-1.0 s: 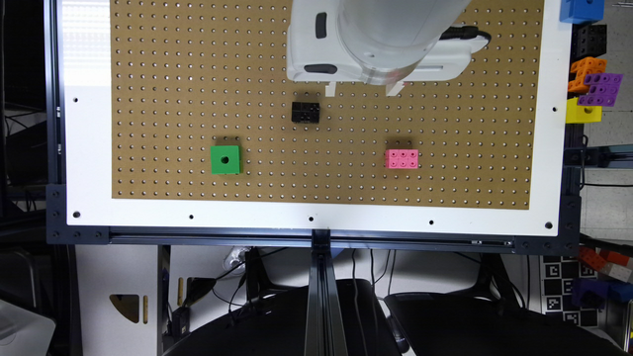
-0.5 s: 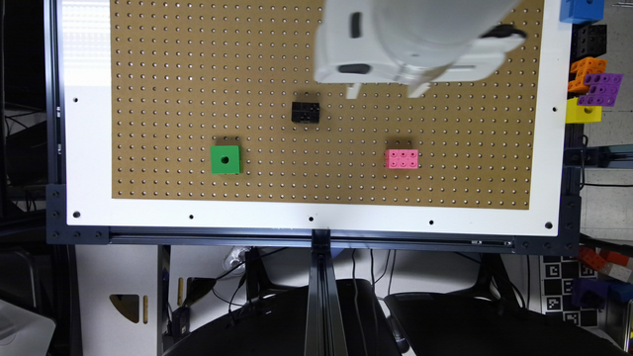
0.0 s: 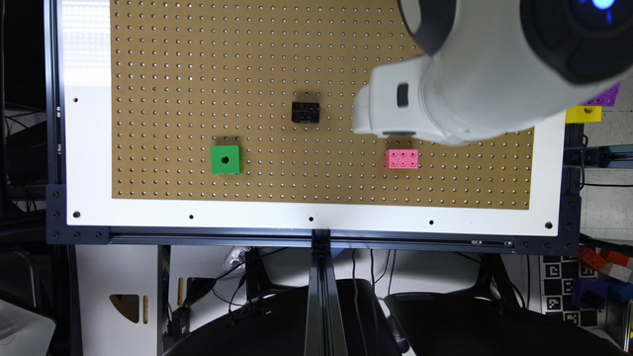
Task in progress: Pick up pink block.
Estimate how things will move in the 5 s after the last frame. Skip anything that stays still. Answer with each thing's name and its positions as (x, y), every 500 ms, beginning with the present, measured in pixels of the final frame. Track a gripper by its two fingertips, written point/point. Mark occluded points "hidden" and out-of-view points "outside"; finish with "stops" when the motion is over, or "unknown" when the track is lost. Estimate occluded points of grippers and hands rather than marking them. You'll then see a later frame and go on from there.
white robot gripper: (388, 129)/(449, 129) (392, 133)/(453, 134) (386, 136)/(443, 137) (382, 142)/(436, 143) (381, 147)/(433, 149) (379, 152)/(429, 154) (379, 156)/(427, 158) (381, 158)/(425, 159) (386, 159)/(426, 161) (391, 161)/(426, 162) (396, 159)/(431, 160)

